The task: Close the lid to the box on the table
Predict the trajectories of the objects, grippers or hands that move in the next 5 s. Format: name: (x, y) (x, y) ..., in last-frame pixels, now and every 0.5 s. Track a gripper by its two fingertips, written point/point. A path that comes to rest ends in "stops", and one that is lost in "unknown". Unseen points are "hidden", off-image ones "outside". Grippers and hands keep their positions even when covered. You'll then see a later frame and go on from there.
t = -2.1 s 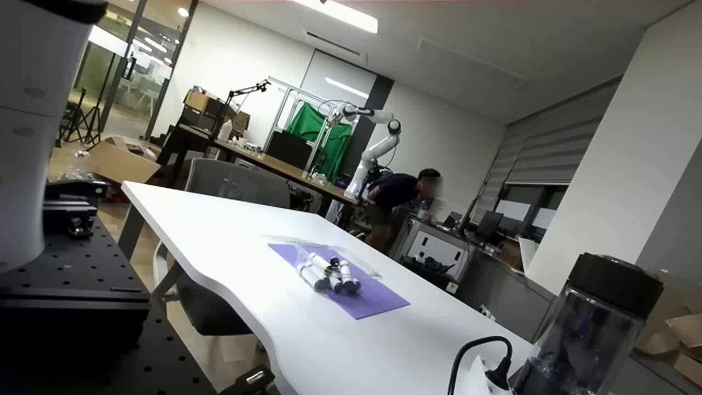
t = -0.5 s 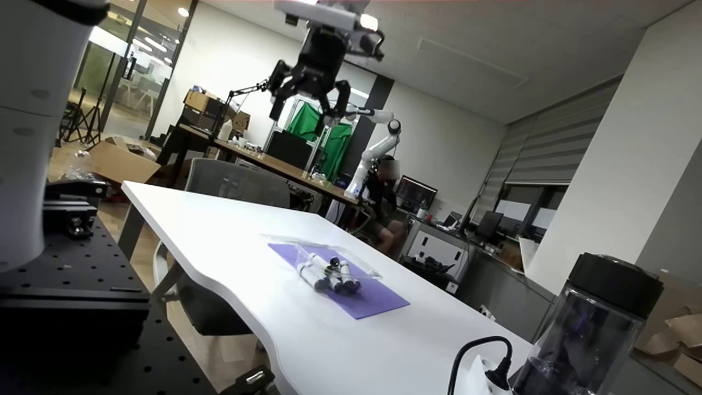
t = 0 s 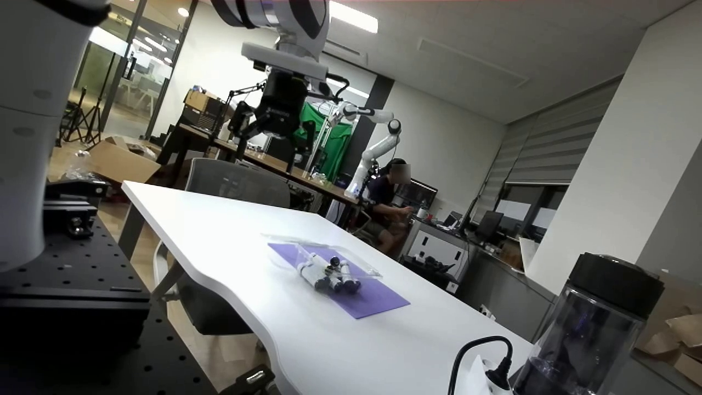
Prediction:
gripper: (288, 173)/(243, 161) (290, 174)/(244, 162) (296, 174)/(249, 167) (288, 188)/(249, 192) (288, 185)/(259, 197) (288, 185)/(259, 197) (277, 195)/(253, 210) (267, 206)/(251, 228) (286, 226)/(271, 248) (285, 227)/(270, 249) (290, 221)/(276, 244)

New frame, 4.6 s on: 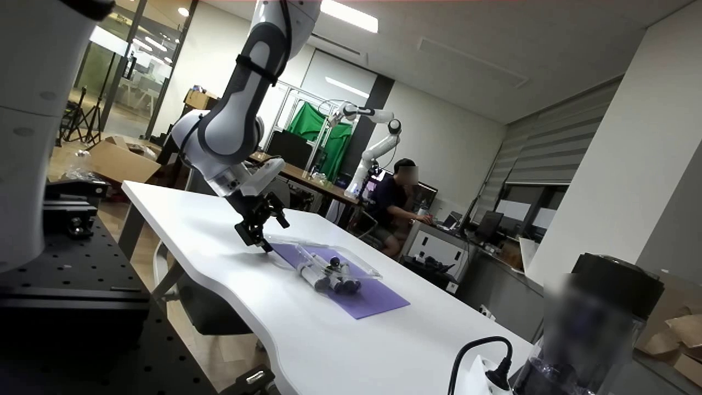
clear plastic box lid: (294, 241) (294, 241) (295, 240) (295, 238) (295, 236) (297, 233) (299, 227) (303, 222) (309, 217) (319, 216) (335, 220)
gripper: (285, 227)/(270, 249) (290, 220)/(277, 243) (288, 218)/(274, 243) (283, 210)/(272, 237) (279, 205)/(270, 232) (278, 199)/(273, 227) (282, 189)/(281, 218) (290, 184)/(291, 213) (299, 178)/(303, 206) (315, 174)/(320, 201) (336, 174)/(340, 201)

